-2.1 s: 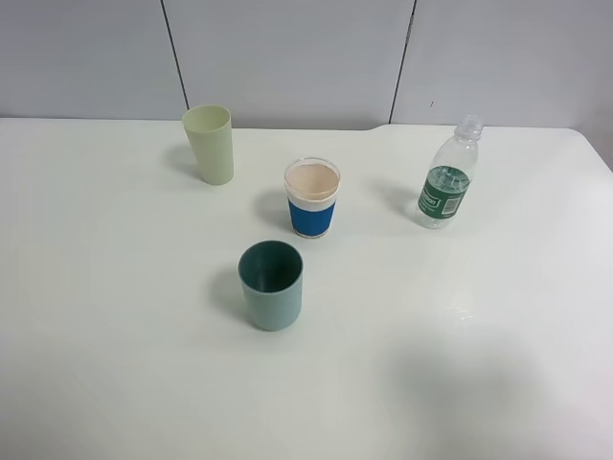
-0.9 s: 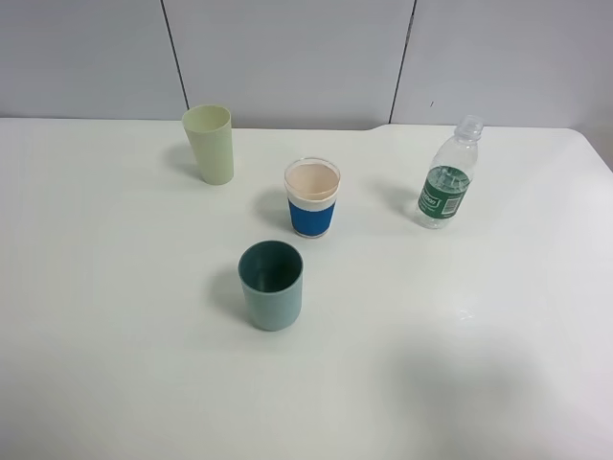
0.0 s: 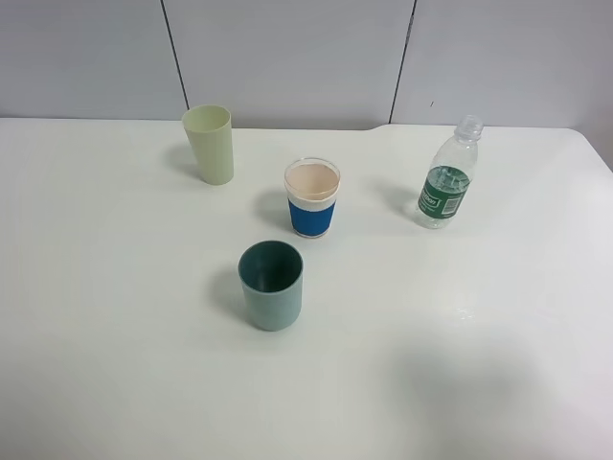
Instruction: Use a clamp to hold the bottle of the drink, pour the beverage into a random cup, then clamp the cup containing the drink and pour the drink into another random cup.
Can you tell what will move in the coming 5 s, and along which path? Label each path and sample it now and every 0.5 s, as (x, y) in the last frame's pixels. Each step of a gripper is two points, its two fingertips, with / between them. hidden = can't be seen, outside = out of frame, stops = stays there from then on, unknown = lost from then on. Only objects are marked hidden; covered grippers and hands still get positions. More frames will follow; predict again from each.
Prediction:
black robot gripper: outside outside outside (73, 321)/(28, 258) (143, 358)/(95, 292) (199, 344)/(147, 283) (237, 331)/(183, 271) (266, 332)/(216, 272) (286, 329)/(238, 269) (306, 322)/(259, 260) (321, 318)/(273, 258)

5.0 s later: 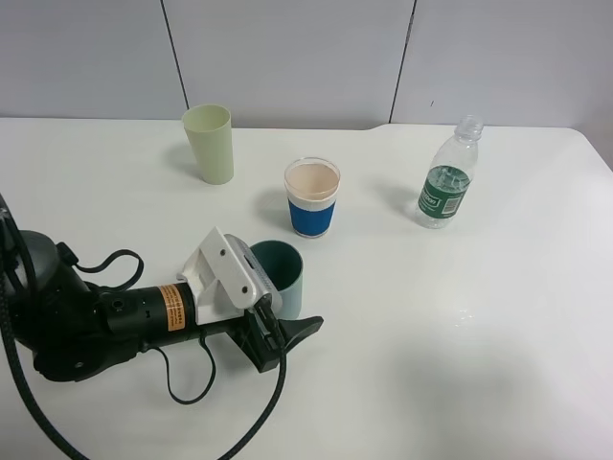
teal plastic cup: (271, 285) (281, 284) (266, 261) (214, 216) (151, 172) (116, 149) (91, 101) (113, 93) (134, 86) (152, 79) (156, 78)
black robot gripper: (322, 319)/(273, 258) (314, 308)/(279, 265) (299, 282)/(264, 243) (249, 228)/(210, 205) (191, 174)/(144, 169) (160, 149)/(107, 147) (130, 105)/(81, 100) (147, 105)/(100, 87) (163, 104)/(119, 73) (176, 104)/(135, 61) (176, 105)/(141, 56)

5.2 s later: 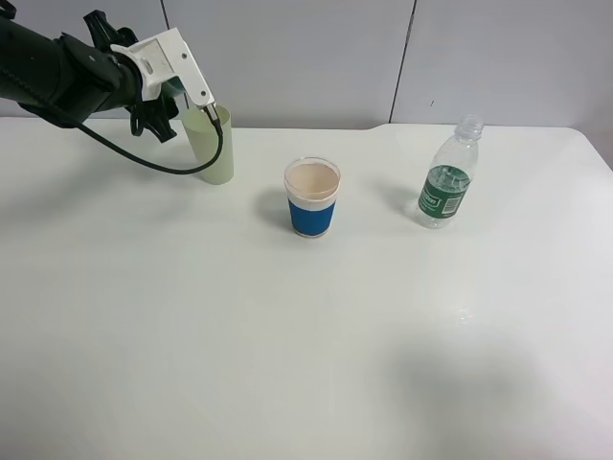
teal plastic cup: (157, 78) (158, 75) (158, 70) (159, 65) (161, 62) (164, 59) (168, 56) (175, 52) (180, 48) (183, 43) (188, 39)
black robot gripper: (176, 105)/(144, 54) (176, 107)/(146, 49) (174, 105)/(147, 43) (170, 101)/(147, 36) (169, 100)/(147, 30) (168, 98)/(148, 24) (169, 96)/(154, 20) (171, 94)/(164, 18) (171, 88)/(173, 15) (168, 80)/(179, 10) (168, 74)/(186, 5)

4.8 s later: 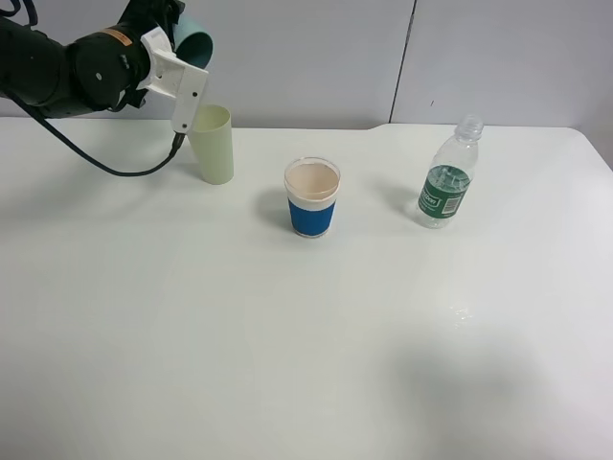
teal plastic cup: (186, 40) (186, 46) (155, 37) (112, 47) (81, 86) (132, 159) (163, 205) (176, 227) (184, 248) stops
black robot gripper: (167, 75)/(183, 7) (173, 84)/(183, 13) (167, 70)/(143, 11) (147, 68)/(98, 29) (131, 96)/(74, 71) (173, 178)/(132, 139) (199, 223)/(162, 186) (211, 246)/(174, 207) (218, 267)/(182, 229) (219, 268)/(182, 230) (221, 290)/(170, 227)

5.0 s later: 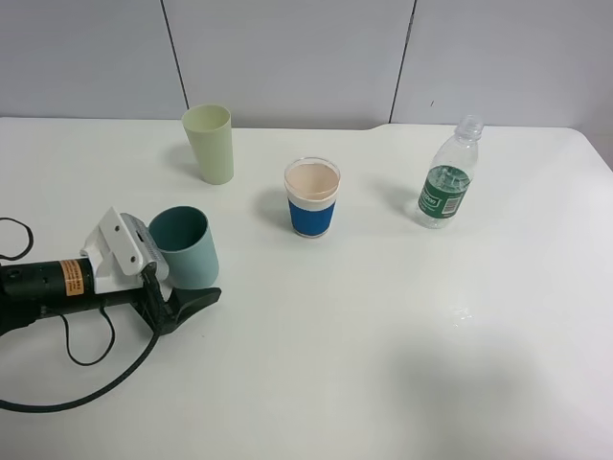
black robot gripper: (221, 290)/(170, 227) (198, 269)/(152, 214) (137, 170)/(76, 130) (84, 97)/(14, 62) outside outside outside outside outside outside outside

